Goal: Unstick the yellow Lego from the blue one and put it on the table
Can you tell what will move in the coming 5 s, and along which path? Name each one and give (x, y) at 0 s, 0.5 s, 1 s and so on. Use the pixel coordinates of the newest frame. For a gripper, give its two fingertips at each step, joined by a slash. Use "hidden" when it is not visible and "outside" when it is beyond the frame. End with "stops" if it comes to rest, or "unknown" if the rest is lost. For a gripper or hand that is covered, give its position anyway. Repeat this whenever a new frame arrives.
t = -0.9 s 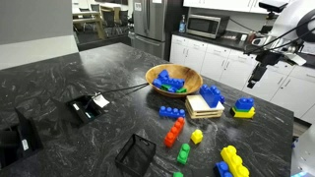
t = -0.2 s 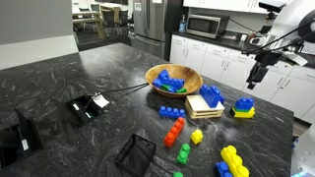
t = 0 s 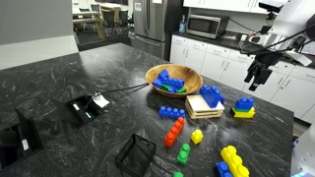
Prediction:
gripper: (246, 82)/(251, 90) (243, 84)/(251, 94) (242, 85)/(251, 96) (233, 99)/(247, 113) (228, 102)/(242, 117) (228, 102)/(243, 118) (229, 120)/(255, 136) (227, 126)/(255, 142) (228, 133)/(257, 148) (220, 143)/(249, 157) (219, 146)/(247, 160)

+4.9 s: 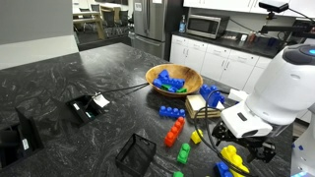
long yellow Lego brick: (235, 164) (235, 164) (235, 164) (235, 164) (235, 163) (235, 161) (234, 158) (231, 151) (234, 144) (238, 139) (239, 139)
gripper: (218, 145)/(247, 159) (221, 147)/(249, 161) (227, 150)/(247, 161) (227, 150)/(236, 155) (227, 149)/(236, 154) (227, 147)/(235, 152) (227, 144)/(235, 150) (223, 136)/(232, 141) (223, 129)/(231, 134) (239, 126)/(245, 132) (244, 129)/(248, 135)

